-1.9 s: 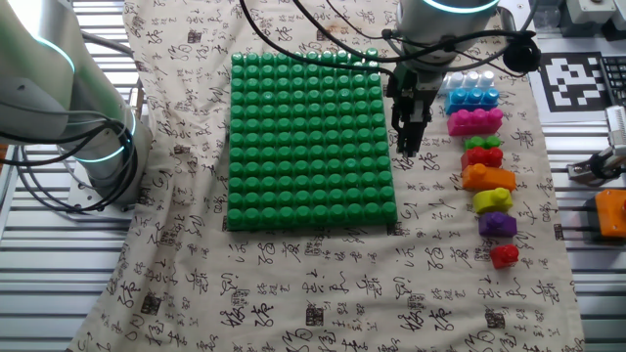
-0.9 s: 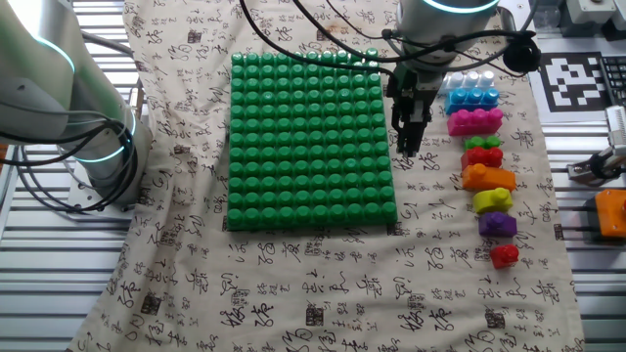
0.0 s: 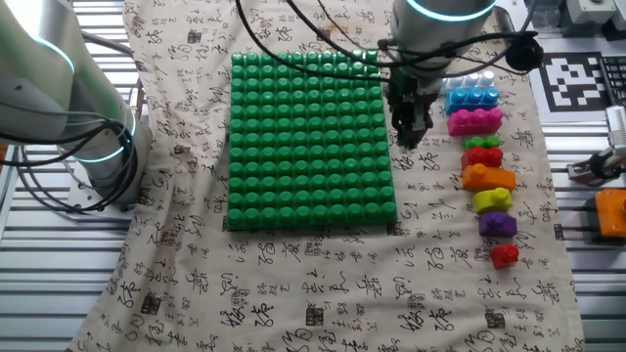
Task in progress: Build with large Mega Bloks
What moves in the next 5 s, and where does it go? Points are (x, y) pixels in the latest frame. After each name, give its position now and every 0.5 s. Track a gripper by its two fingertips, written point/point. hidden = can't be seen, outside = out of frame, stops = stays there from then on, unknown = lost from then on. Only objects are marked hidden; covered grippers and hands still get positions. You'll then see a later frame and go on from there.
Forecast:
gripper: (396, 113)/(403, 141) (399, 126)/(400, 129) (400, 131)/(400, 131) (421, 161)/(421, 161) (456, 193)/(456, 193) (462, 192)/(462, 192) (464, 193)/(464, 193) (462, 193)/(462, 193) (464, 195)/(464, 195) (488, 219)/(491, 226) (499, 237)/(504, 248)

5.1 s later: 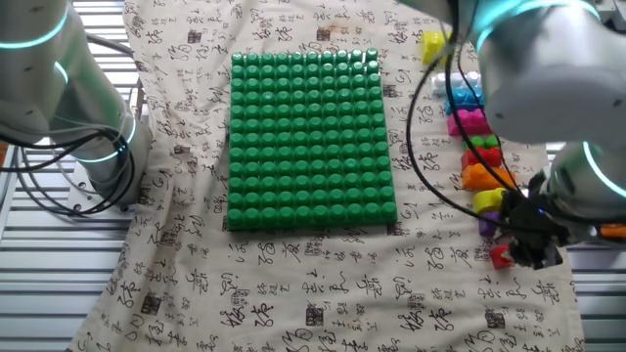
gripper: (501, 240)/(506, 251) (501, 244)/(505, 256) (502, 246)/(507, 257) (501, 242)/(508, 260) (502, 241)/(510, 262) (509, 250)/(514, 263) (508, 246)/(516, 267) (507, 243)/(515, 264) (504, 244)/(512, 265) stops

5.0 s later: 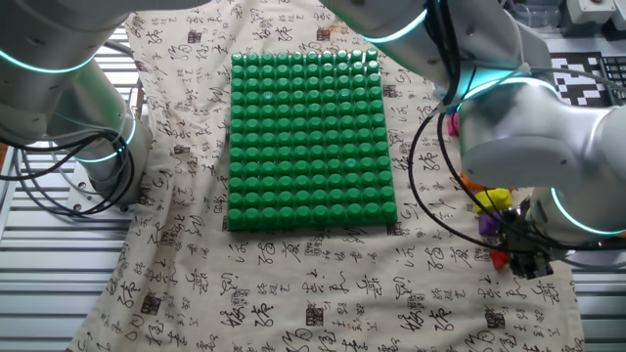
small red block: (504, 257) (506, 253) (495, 241) (482, 231) (476, 226) (476, 226) (476, 226) (467, 220) (432, 202) (409, 200) (405, 198)
gripper: (502, 246)/(509, 265) (506, 247)/(512, 262) (500, 238)/(506, 253) (480, 220)/(485, 235) (477, 218)/(482, 234) (477, 218)/(482, 234) (477, 218)/(482, 234) (465, 206)/(471, 221) (431, 192)/(436, 207) (407, 191)/(410, 206) (404, 190)/(407, 204)

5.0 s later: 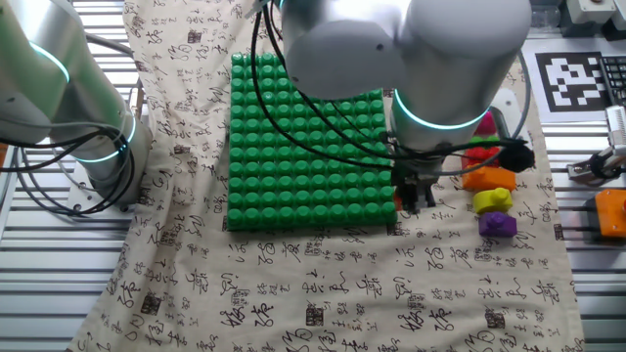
small red block: (405, 198) (404, 200) (404, 201) (396, 202) (388, 203) (387, 205) (390, 206) stops
gripper: (404, 189)/(407, 204) (403, 192)/(406, 206) (403, 192)/(406, 206) (402, 191)/(406, 206) (393, 192)/(396, 206) (386, 193)/(389, 207) (388, 194)/(391, 208) (392, 196)/(395, 210) stops

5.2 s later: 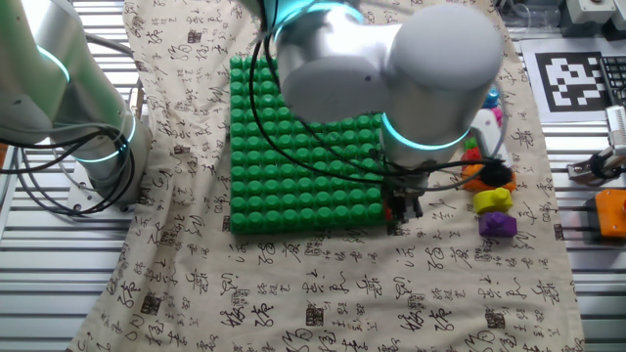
gripper: (393, 198)/(396, 212) (394, 198)/(397, 212) (392, 194)/(397, 214) (393, 198)/(397, 211) (393, 199)/(397, 213) (393, 199)/(396, 212) (393, 199)/(396, 213) (393, 199)/(396, 212) (393, 195)/(398, 214) (397, 188)/(402, 208) (406, 184)/(409, 195)

